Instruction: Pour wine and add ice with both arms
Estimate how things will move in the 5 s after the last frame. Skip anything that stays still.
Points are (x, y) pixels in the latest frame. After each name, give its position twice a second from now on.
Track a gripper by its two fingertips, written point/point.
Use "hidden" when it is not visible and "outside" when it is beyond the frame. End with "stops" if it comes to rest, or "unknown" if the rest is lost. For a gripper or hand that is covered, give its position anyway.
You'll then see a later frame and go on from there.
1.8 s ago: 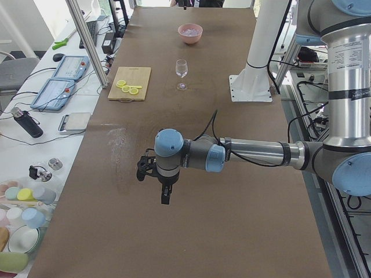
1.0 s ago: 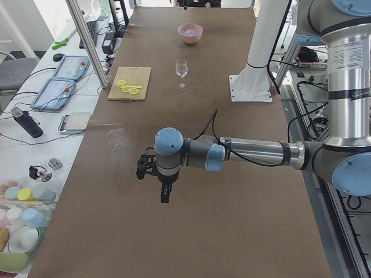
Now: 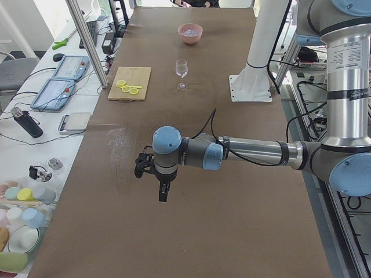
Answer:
robot's left gripper: (164, 198)/(168, 178) (153, 190)/(160, 171) (139, 176)/(149, 159) (131, 156)/(143, 141) (131, 131)/(143, 116) (144, 119)/(154, 105) (155, 122)/(163, 109) (159, 127)/(165, 115) (160, 134)/(166, 121) (159, 135)/(164, 123) (159, 136)/(163, 123)

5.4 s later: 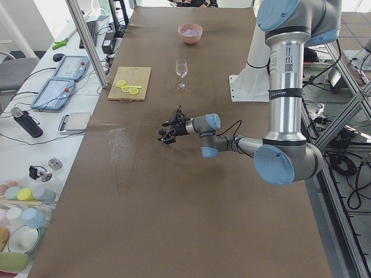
steel jigger: (163, 137) (163, 137) (163, 137) (163, 137) (163, 137) (163, 135) (164, 124) (165, 113) (168, 104) (173, 96) (179, 89)
robot's left gripper: (159, 139)/(163, 126) (160, 141)/(164, 128) (160, 144)/(164, 132) (160, 144)/(164, 132) (160, 140)/(161, 136) (160, 139)/(161, 136) (160, 132)/(161, 130) (161, 117)/(163, 115) (169, 104)/(171, 102) (175, 93)/(177, 91) (178, 86)/(181, 85)

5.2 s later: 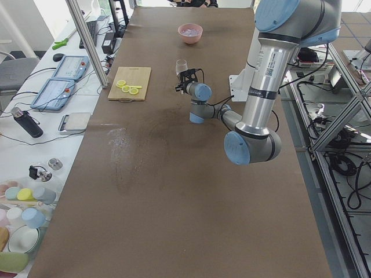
steel jigger: (181, 85) (181, 76) (181, 69) (181, 69) (181, 68) (182, 68) (182, 67) (182, 66) (182, 65) stops
robot's left gripper: (180, 84)/(183, 83) (180, 77)/(183, 76) (179, 70)/(182, 69) (179, 69)/(182, 68) (179, 72)/(182, 72) (179, 73)/(182, 72) (180, 71)/(183, 71) (179, 70)/(182, 70) (179, 70)/(182, 70) (179, 70)/(182, 70) (179, 67)/(182, 67)

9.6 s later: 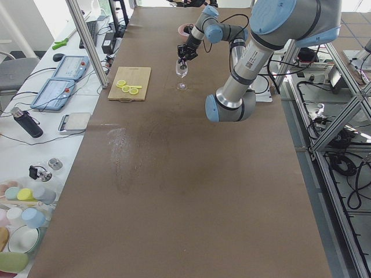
steel jigger: (182, 61) (182, 63) (182, 65) (181, 75) (177, 92) (171, 103) (163, 114) (162, 122) (165, 125) (168, 126) (168, 127)
robot's left gripper: (179, 64)/(182, 65) (181, 62)/(184, 62) (180, 69)/(183, 69) (178, 79)/(181, 78) (176, 95)/(179, 93) (172, 107)/(174, 105) (162, 116)/(163, 113) (158, 126)/(160, 123) (163, 129)/(164, 126) (165, 131)/(166, 128) (165, 132)/(166, 129)

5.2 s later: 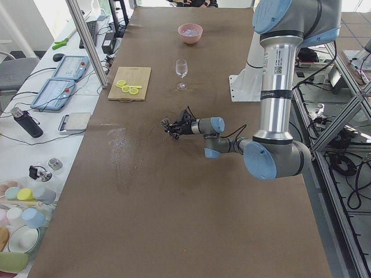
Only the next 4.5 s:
robot's left gripper: (165, 131)/(166, 128) (165, 129)/(166, 126) (165, 129)/(167, 126) (165, 130)/(167, 127) (165, 132)/(167, 127) (165, 133)/(169, 126) (165, 134)/(172, 123) (167, 140)/(174, 128) (175, 149)/(182, 136) (179, 149)/(187, 137)

